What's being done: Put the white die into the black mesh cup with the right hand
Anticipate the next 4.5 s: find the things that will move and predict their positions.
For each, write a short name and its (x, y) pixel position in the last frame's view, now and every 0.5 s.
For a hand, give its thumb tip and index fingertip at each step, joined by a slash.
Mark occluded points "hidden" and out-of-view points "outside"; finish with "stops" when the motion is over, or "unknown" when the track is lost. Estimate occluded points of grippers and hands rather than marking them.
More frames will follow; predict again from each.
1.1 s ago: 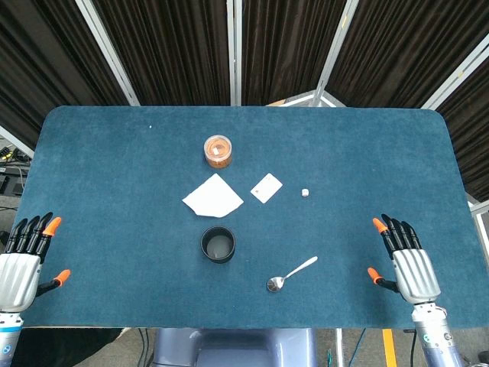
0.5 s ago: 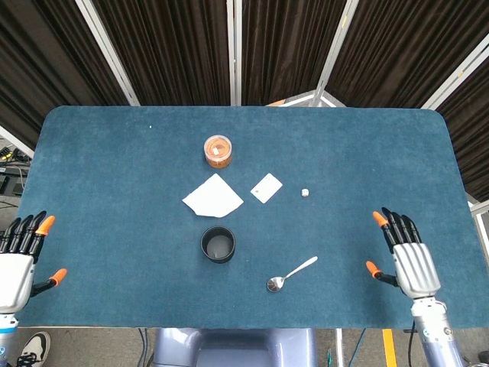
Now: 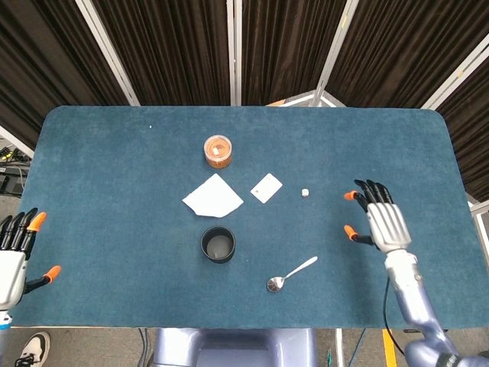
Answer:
white die: (305, 193) (305, 193) (305, 193) (305, 193) (304, 193) (300, 193) (282, 193) (246, 214) (226, 235) (218, 246)
left robot hand: (60, 267)/(45, 213) (58, 263)/(43, 209) (59, 260)/(45, 206) (61, 259)/(48, 206) (64, 260)/(53, 206) (67, 261)/(58, 207) (69, 262)/(60, 208) stops
right robot hand: (345, 226)/(345, 196) (319, 206)/(319, 183) (310, 200)/(310, 183) (307, 200)/(308, 187) (305, 198)/(306, 188) (301, 196)/(302, 189) (285, 198)/(284, 189) (250, 219)/(248, 209) (232, 232)/(227, 215) (247, 233)/(239, 206)

